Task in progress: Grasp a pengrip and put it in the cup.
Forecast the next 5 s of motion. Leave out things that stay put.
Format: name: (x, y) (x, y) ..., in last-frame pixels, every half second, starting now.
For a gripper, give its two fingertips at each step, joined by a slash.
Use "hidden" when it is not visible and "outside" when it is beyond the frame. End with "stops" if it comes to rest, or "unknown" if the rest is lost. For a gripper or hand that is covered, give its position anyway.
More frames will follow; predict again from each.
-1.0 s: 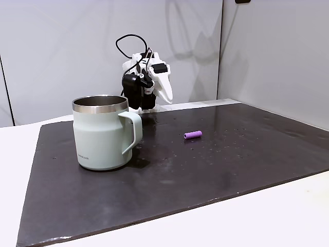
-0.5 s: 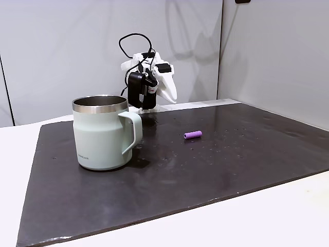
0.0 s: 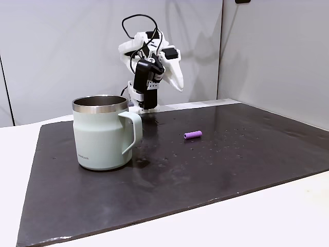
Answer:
purple pen grip: (193, 135) (193, 135) (193, 135) (192, 134) (191, 133) (188, 120) (183, 86) (157, 64) (131, 58) (114, 60) (105, 62)
white robot gripper: (182, 89)/(181, 92) (194, 76)/(185, 84) (193, 108)/(182, 109) (191, 122)/(182, 121) (189, 131)/(183, 129) (185, 123)/(182, 120) (179, 88)/(177, 86) (152, 64)/(152, 63) (125, 58)/(126, 57) (108, 60)/(109, 59) (99, 62)/(100, 61)

